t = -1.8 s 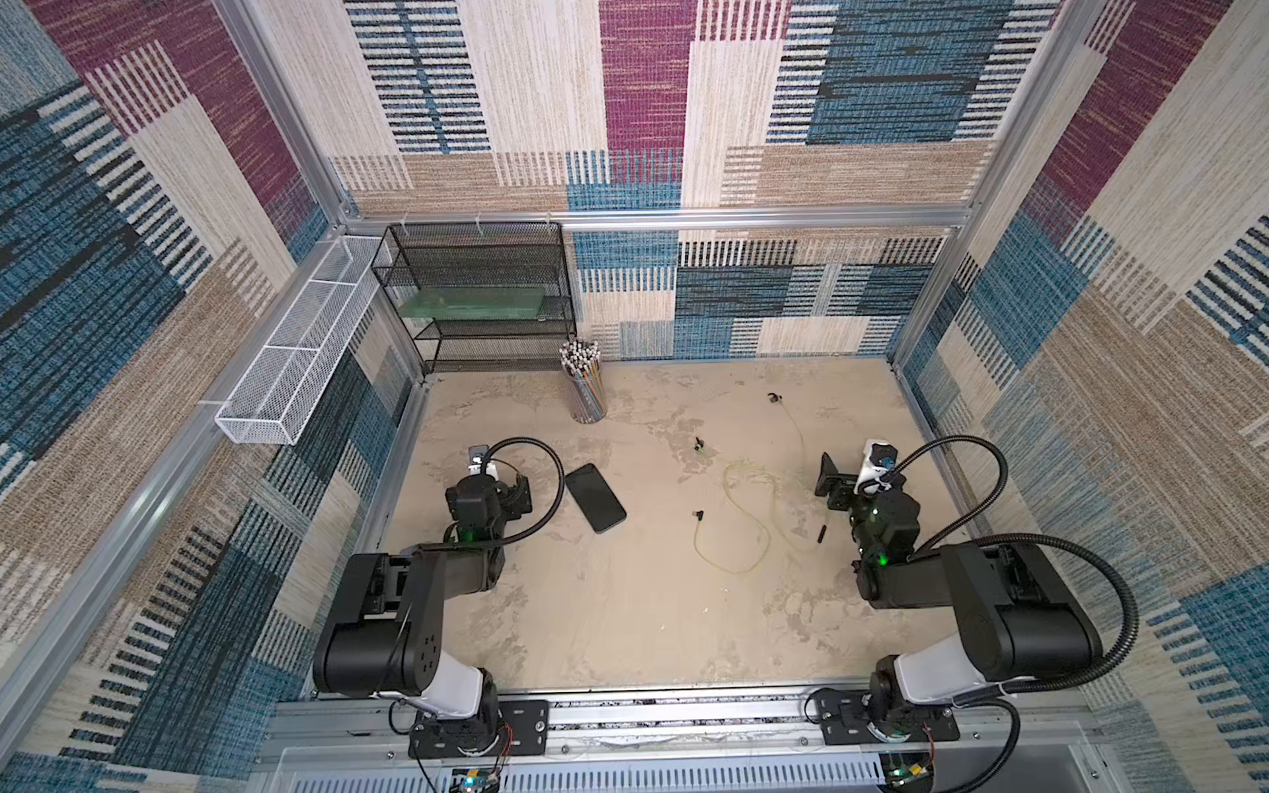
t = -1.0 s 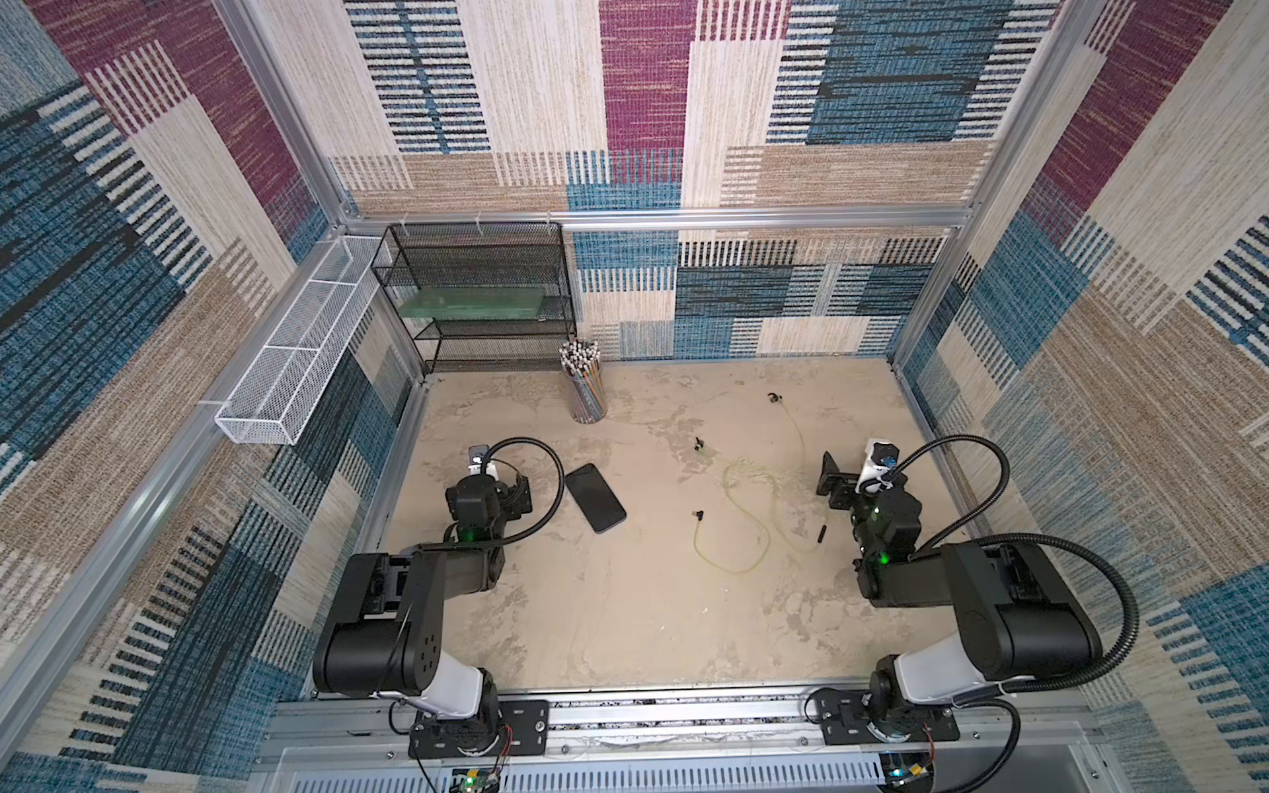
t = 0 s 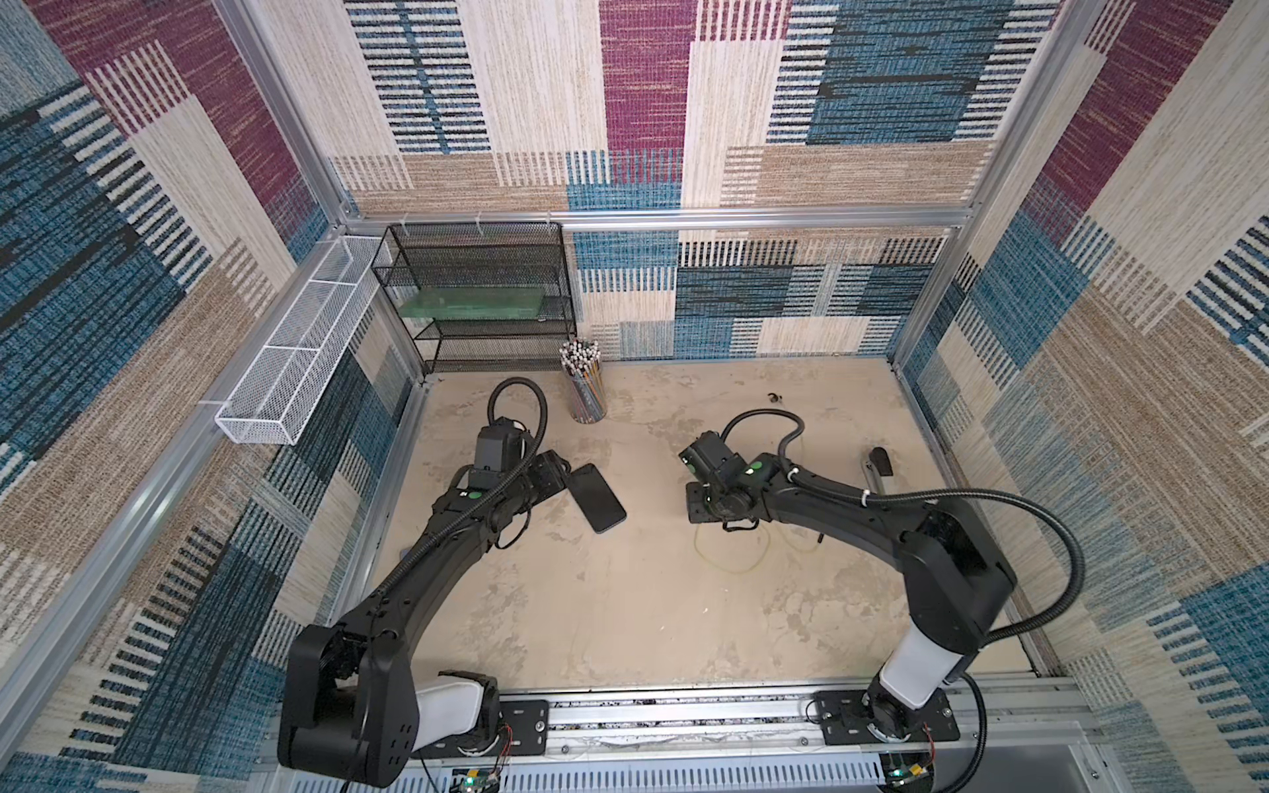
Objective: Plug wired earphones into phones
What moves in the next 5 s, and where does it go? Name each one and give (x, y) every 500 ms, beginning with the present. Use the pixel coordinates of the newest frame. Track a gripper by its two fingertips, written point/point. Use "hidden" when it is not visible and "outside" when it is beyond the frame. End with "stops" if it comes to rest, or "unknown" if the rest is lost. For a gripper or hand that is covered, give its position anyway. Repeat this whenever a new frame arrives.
robot's left gripper: (541, 480)/(567, 465) (548, 498)/(569, 483) (592, 503)/(607, 486) (655, 476)/(663, 461) (631, 485)/(641, 471) (602, 493)/(615, 480) (612, 505)/(624, 491) (643, 509)/(653, 496) (659, 503)/(665, 494) stops
robot's right gripper: (694, 505)/(716, 504) (692, 527)/(700, 527) (699, 514)/(701, 514) (683, 505)/(684, 505) (674, 527)/(683, 527) (669, 540)/(679, 539) (679, 532)/(680, 532) (676, 525)/(677, 525) (662, 519)/(663, 519) stops

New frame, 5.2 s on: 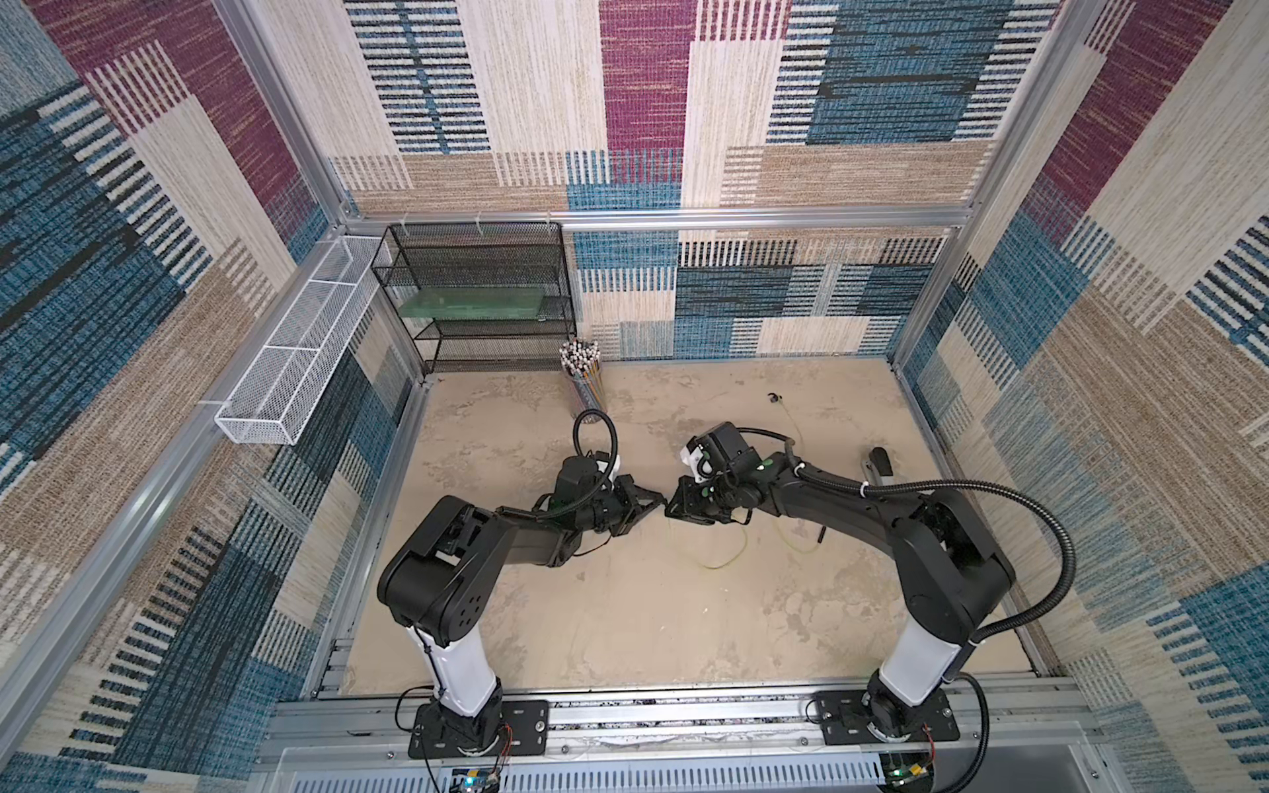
black smartphone: (595, 498) (595, 498) (595, 498) (595, 498) (595, 498) (595, 498) (595, 498) (595, 498) (592, 500) (591, 501) (625, 474)
robot's left gripper: (662, 498)/(662, 498) (683, 475)/(683, 474) (698, 466)/(698, 466) (702, 468)/(702, 467) (702, 468)/(702, 467) (645, 461)/(672, 431) (567, 495)/(606, 478) (572, 509)/(613, 490) (573, 517)/(605, 496) (581, 511)/(604, 492) (616, 486)/(634, 459)
robot's right gripper: (666, 512)/(674, 514) (698, 493)/(704, 499) (701, 473)/(703, 478) (703, 470)/(704, 475) (703, 472)/(703, 473) (704, 459)/(705, 460) (736, 478)/(738, 479) (741, 485)/(743, 485) (742, 484)/(744, 485) (716, 500)/(718, 501) (692, 485)/(694, 485)

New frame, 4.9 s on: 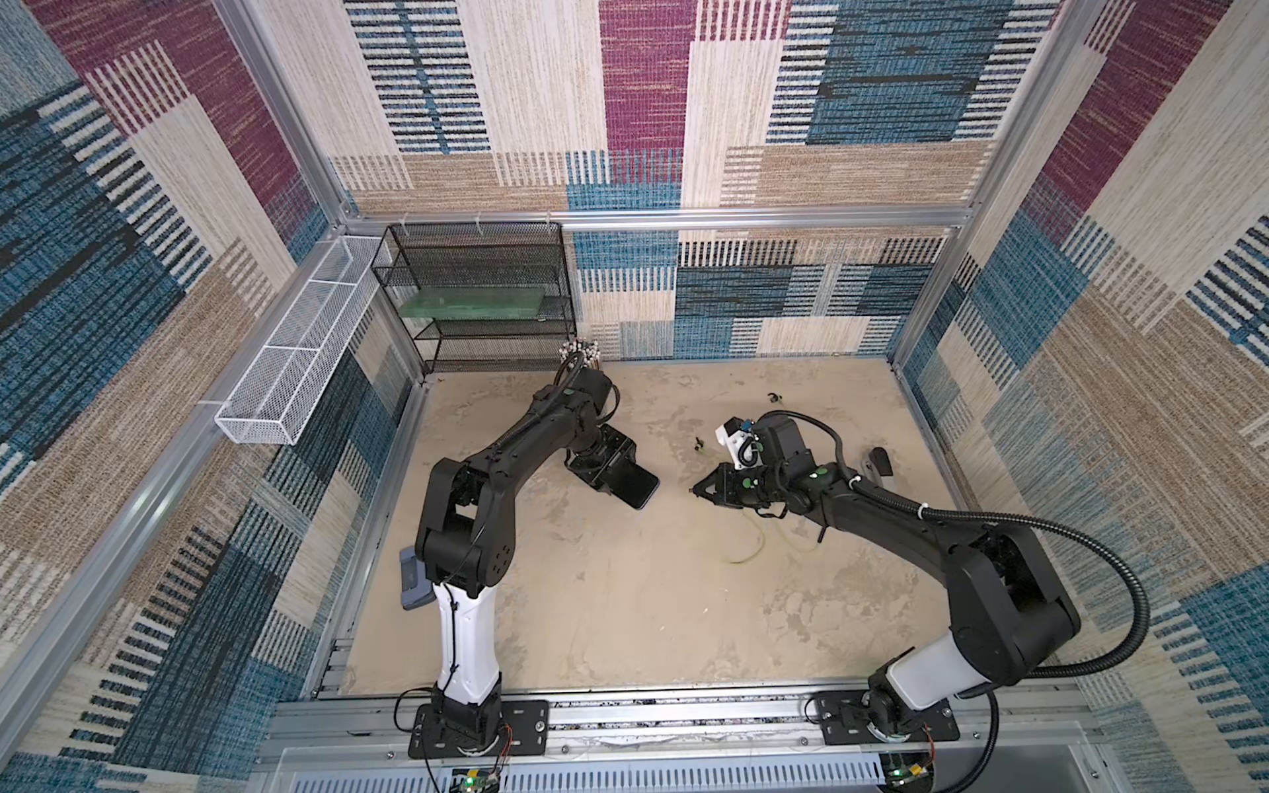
black smartphone: (623, 476) (635, 466) (641, 466) (646, 466) (650, 468) (654, 468) (664, 468) (658, 460) (626, 474) (603, 492) (597, 503)
yellow wired earphones: (757, 496) (754, 494) (754, 494) (754, 494) (754, 494) (754, 494) (754, 492) (748, 492) (733, 498) (720, 505) (716, 509)
robot's left gripper: (613, 488)/(633, 463) (627, 481)/(640, 451) (635, 481)/(647, 450) (640, 480)/(651, 449) (643, 485)/(654, 454) (651, 483)/(659, 451) (654, 479)/(661, 447) (658, 477)/(668, 445) (616, 482)/(638, 459) (583, 495)/(610, 479) (584, 512)/(610, 497)
robot's right gripper: (695, 490)/(697, 491) (685, 479)/(687, 479) (684, 475)/(686, 476) (686, 476)/(688, 477) (688, 478)/(690, 479) (690, 475)/(692, 476) (689, 467)/(692, 468) (704, 454)/(728, 459) (744, 466)/(772, 473) (751, 476)/(779, 484) (754, 476)/(781, 484)

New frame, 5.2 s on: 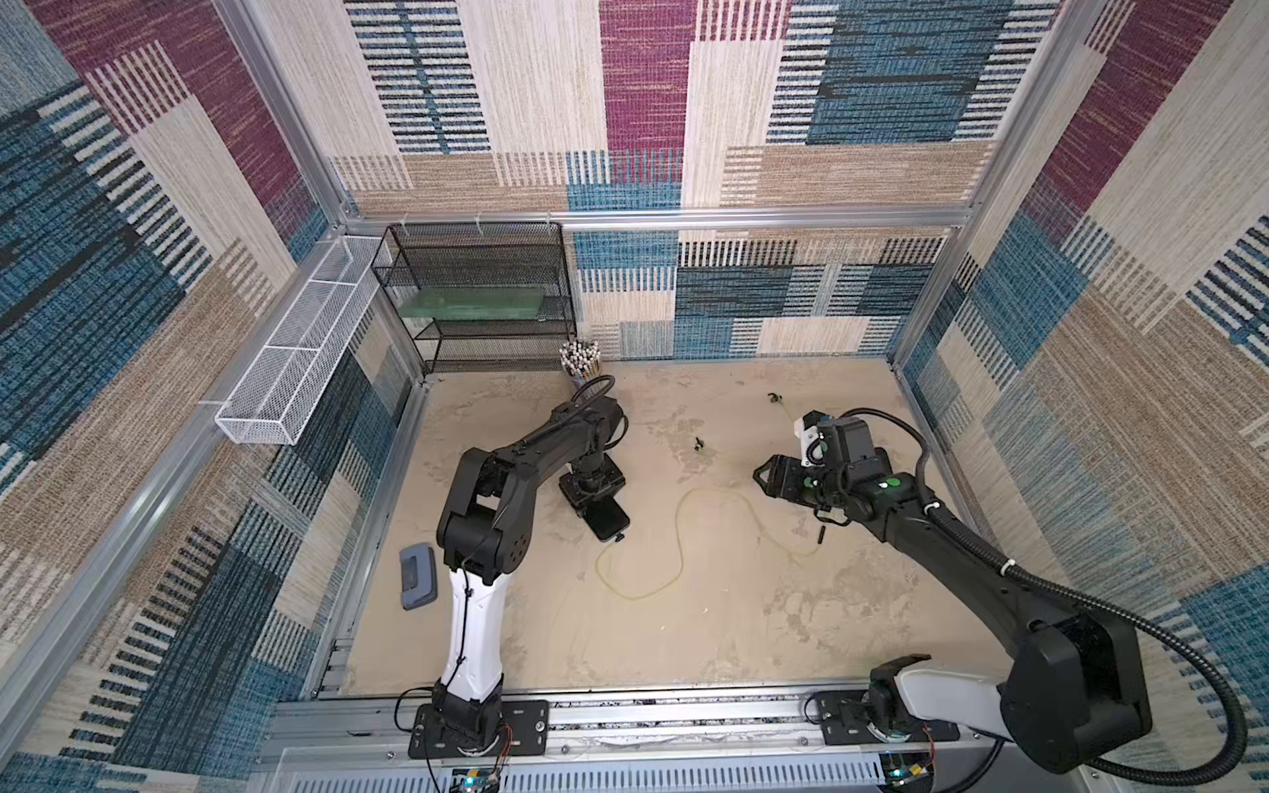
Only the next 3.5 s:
robot's left gripper: (585, 513)/(611, 498) (578, 485)/(619, 461) (496, 459)/(548, 449) (461, 478)/(513, 470) (462, 464)/(514, 456) (460, 482)/(511, 474) stops
robot's right gripper: (755, 474)/(783, 482) (763, 453)/(805, 462) (806, 454)/(853, 461) (822, 457)/(871, 463) (836, 457)/(885, 465) stops

